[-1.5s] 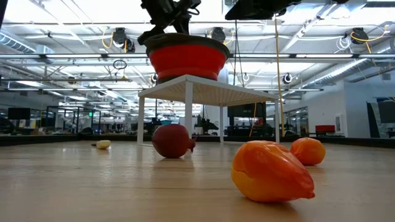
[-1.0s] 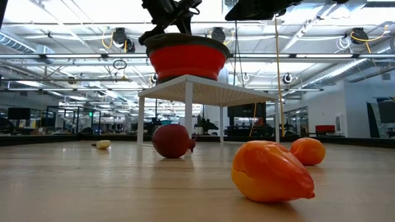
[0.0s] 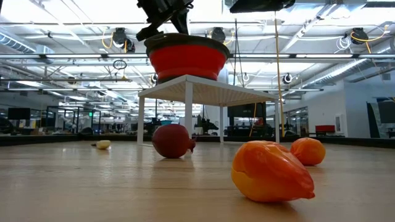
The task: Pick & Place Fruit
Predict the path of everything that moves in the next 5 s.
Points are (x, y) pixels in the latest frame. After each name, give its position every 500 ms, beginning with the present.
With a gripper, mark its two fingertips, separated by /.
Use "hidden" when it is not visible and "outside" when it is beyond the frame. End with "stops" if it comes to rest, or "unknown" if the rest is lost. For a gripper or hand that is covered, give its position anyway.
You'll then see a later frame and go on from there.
small orange fruit: (307, 152) (307, 152) (307, 152) (307, 152) (307, 152) (307, 152) (307, 152) (307, 152) (307, 152) (303, 144) (279, 89)
robot's left gripper: (173, 53)/(189, 43) (160, 26)/(170, 17) (148, 9)/(148, 8) outside outside outside outside outside outside outside outside
robot's right gripper: (231, 10)/(244, 10) outside/(245, 1) outside outside outside (378, 54)/(316, 75) (329, 100)/(284, 110) (325, 135)/(282, 137) (315, 155)/(275, 153) (307, 156)/(284, 155) (280, 87)/(268, 95)

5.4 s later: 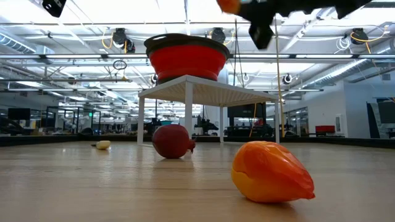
small orange fruit: (230, 2) hidden hidden hidden (210, 11) (210, 24) (210, 35) hidden hidden hidden hidden
robot's left gripper: outside outside outside outside outside outside (95, 20)/(94, 20) (96, 22)/(95, 21) (98, 26)/(97, 25) (97, 31)/(96, 30) (97, 31)/(96, 30)
robot's right gripper: outside/(224, 10) outside outside outside outside/(207, 5) (205, 18)/(207, 25) (202, 36)/(205, 42) (204, 40)/(207, 46) (203, 37)/(207, 45) outside outside

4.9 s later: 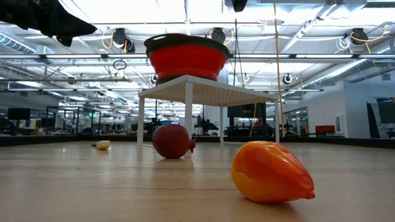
orange-yellow mango: (271, 171) (271, 171) (271, 171) (271, 171) (271, 171) (271, 171) (271, 171) (271, 171) (258, 169) (206, 73) hidden
robot's left gripper: (97, 31)/(96, 30) (97, 30)/(96, 29) (97, 30)/(96, 29) (97, 30)/(96, 29) (97, 30)/(96, 29) (98, 32)/(97, 30) (98, 32)/(98, 31) (98, 33)/(98, 31) (98, 33)/(98, 31) (99, 30)/(99, 29) (92, 16)/(91, 14)
robot's right gripper: outside outside outside outside outside (336, 60)/(233, 78) (291, 109)/(203, 112) (319, 210)/(216, 184) (298, 205)/(225, 187) (209, 75)/(184, 89) outside

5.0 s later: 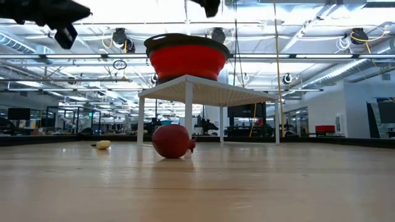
robot's left gripper: (92, 16)/(91, 14) outside outside outside outside outside outside outside outside outside outside

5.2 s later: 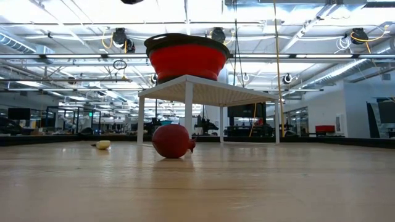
orange-yellow mango: hidden hidden (172, 19) (171, 28) hidden hidden hidden hidden hidden hidden hidden
robot's left gripper: outside outside (181, 19)/(186, 12) (177, 34)/(182, 28) (180, 48)/(185, 42) (177, 54)/(182, 49) (176, 62)/(182, 58) (176, 63)/(181, 58) (176, 63)/(182, 57) (172, 52)/(181, 43) outside

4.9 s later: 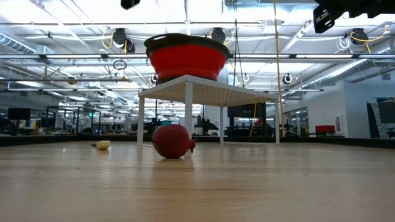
dark red pomegranate: (172, 141) (172, 141) (172, 141) (172, 141) (172, 141) (172, 141) (172, 141) (172, 141) (171, 137) (169, 121) hidden
robot's left gripper: outside outside (168, 10)/outside (176, 72)/(175, 66) (175, 74)/(175, 65) (179, 79)/(179, 66) (179, 130)/(184, 139) (182, 144)/(184, 159) (181, 150)/(182, 158) (177, 119)/(180, 118) outside

